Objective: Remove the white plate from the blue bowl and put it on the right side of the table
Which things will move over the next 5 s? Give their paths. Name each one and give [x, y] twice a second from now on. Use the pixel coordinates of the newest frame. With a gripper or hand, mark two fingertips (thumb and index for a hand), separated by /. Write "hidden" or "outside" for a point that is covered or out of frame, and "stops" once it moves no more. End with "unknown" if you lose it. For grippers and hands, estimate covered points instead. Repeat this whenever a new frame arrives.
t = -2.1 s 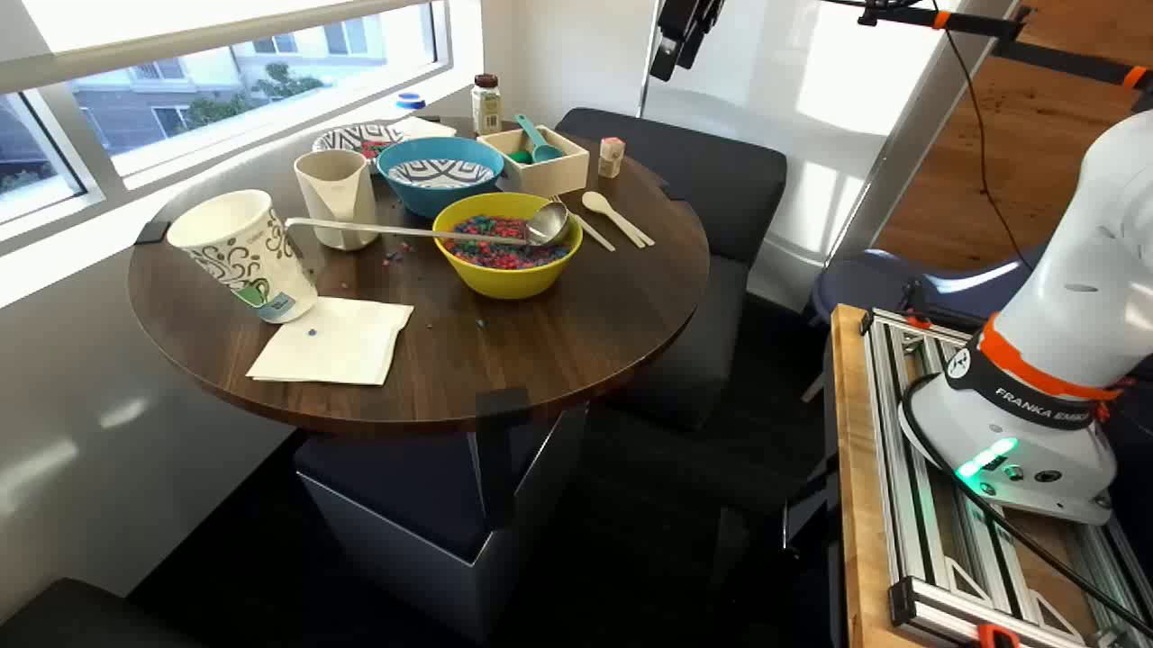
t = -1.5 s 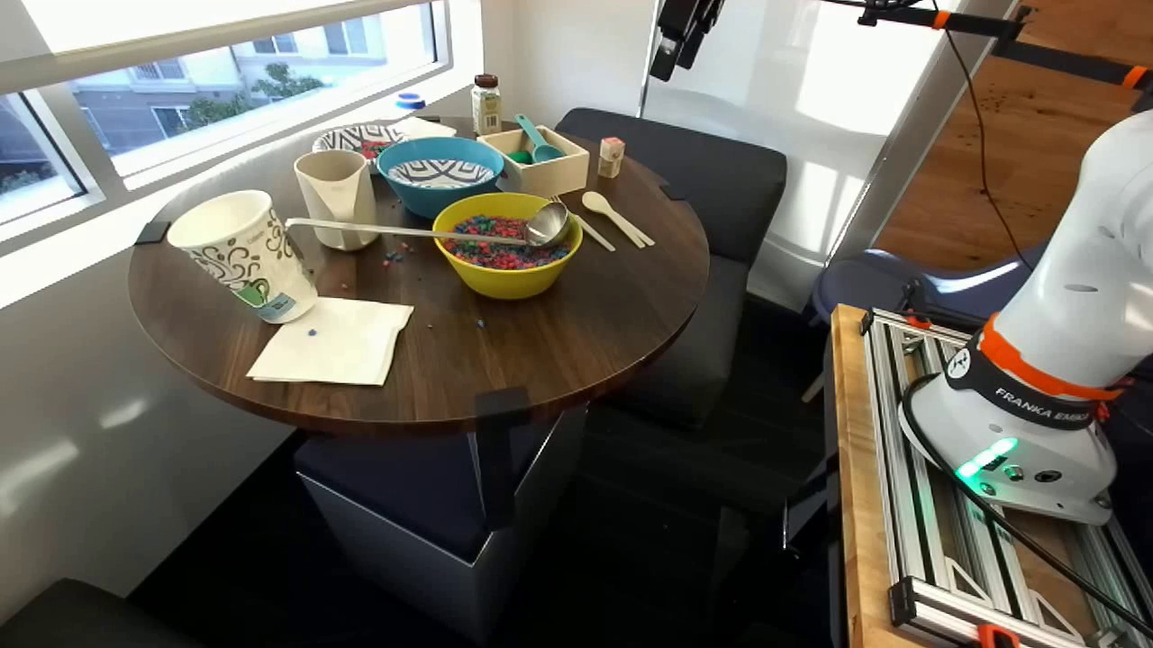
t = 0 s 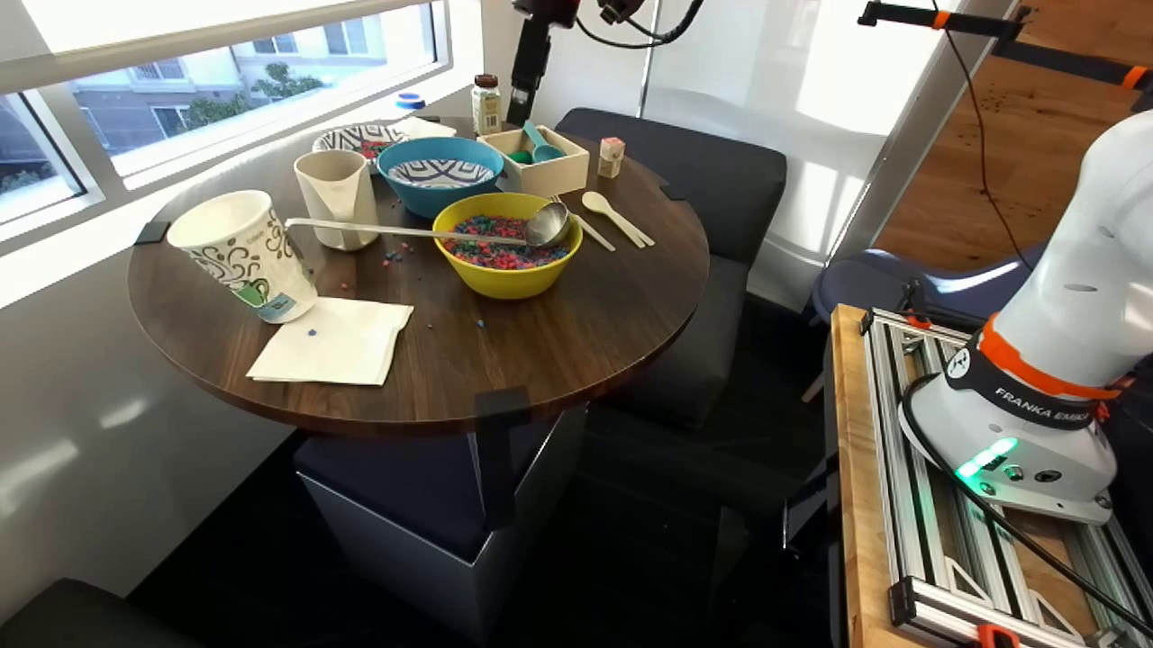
gripper: [521, 120]/[516, 128] [479, 151]/[468, 158] [478, 148]/[466, 154] [461, 164]/[447, 176] [441, 186]/[423, 200] [423, 201]/[403, 215] [409, 192]/[388, 206] [403, 182]/[380, 192] [404, 182]/[372, 185] [405, 187]/[367, 187] [395, 190]/[363, 189]

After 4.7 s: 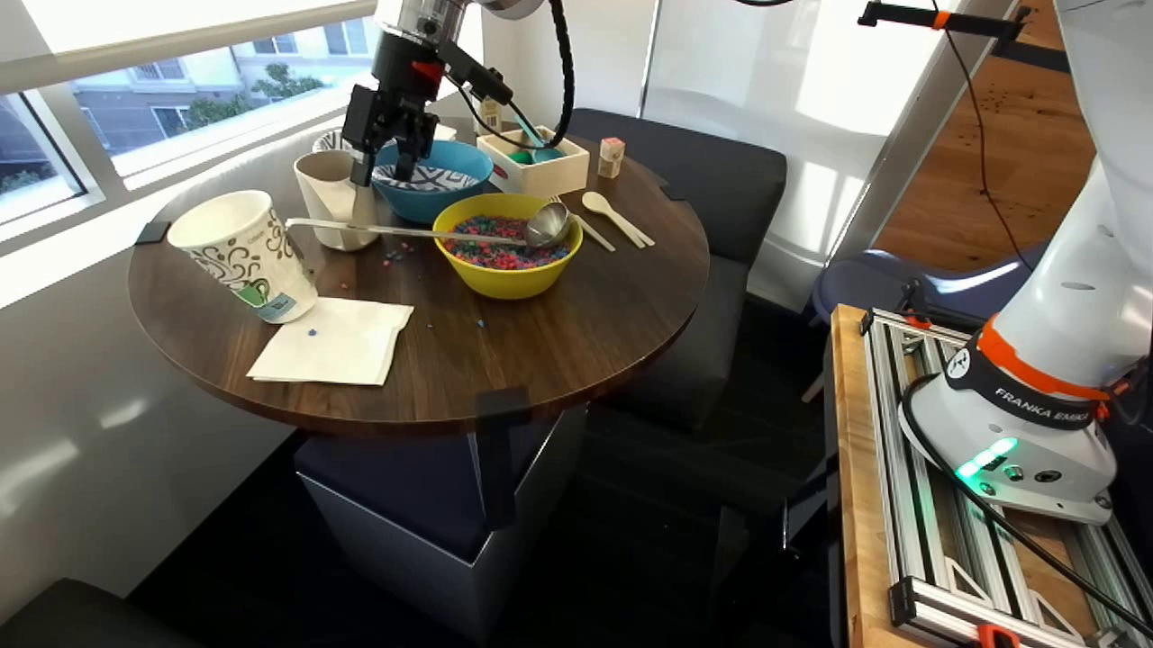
white patterned paper plate: [429, 185] [420, 187] [413, 186] [405, 185] [400, 184] [420, 178] [433, 158] [443, 135] [486, 59] [535, 26] [580, 52]
human hand: outside outside outside outside outside outside outside outside outside [1128, 108]/[1108, 124] [1099, 117]/[1072, 142]
gripper: [401, 189]/[364, 188] [393, 188]/[363, 187] [382, 183]/[372, 182] [384, 187]/[377, 187] [387, 180]/[385, 180] [417, 173]/[416, 173] [424, 171]/[423, 172] [430, 141]/[429, 142] [474, 67]/[473, 68] [529, 31]/[529, 32] [580, 55]/[580, 56]

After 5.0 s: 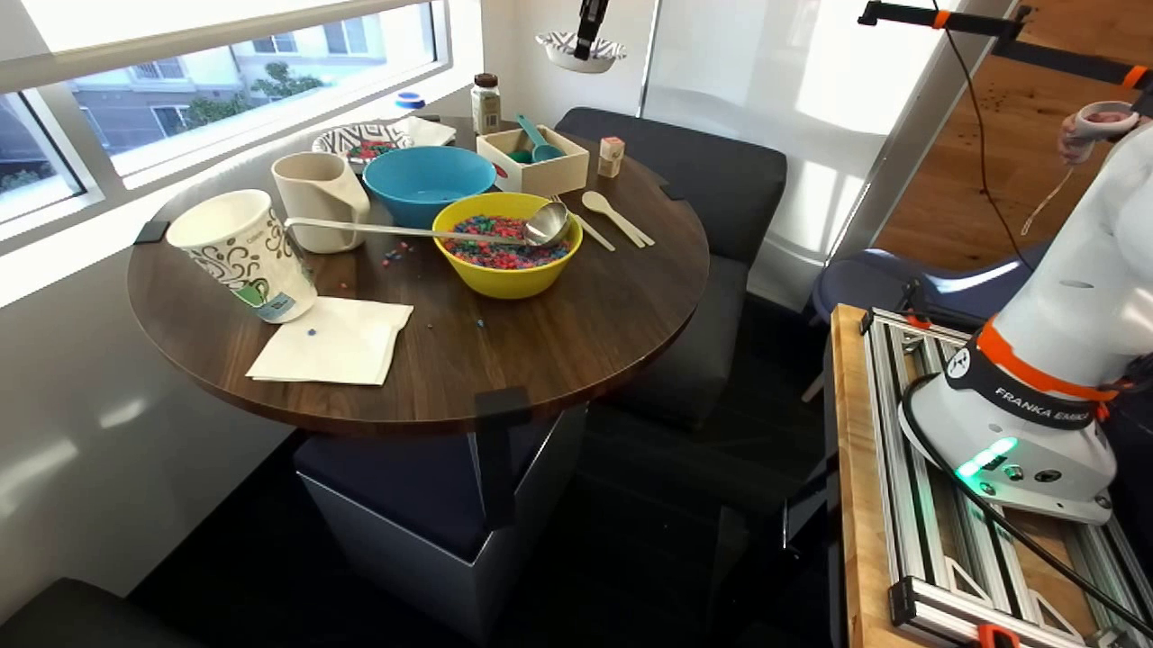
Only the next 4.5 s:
white patterned paper plate: [580, 52] [590, 59] [588, 76] [586, 94] [566, 113] [545, 116] [542, 125] stops
gripper: [580, 55]/[580, 56] [591, 61]/[591, 62] [597, 64]/[597, 65] [602, 96]/[602, 97] [585, 117]/[586, 118] [563, 120]/[564, 121] [546, 109]/[557, 123] [546, 36]/[563, 64] outside/[570, 1] outside

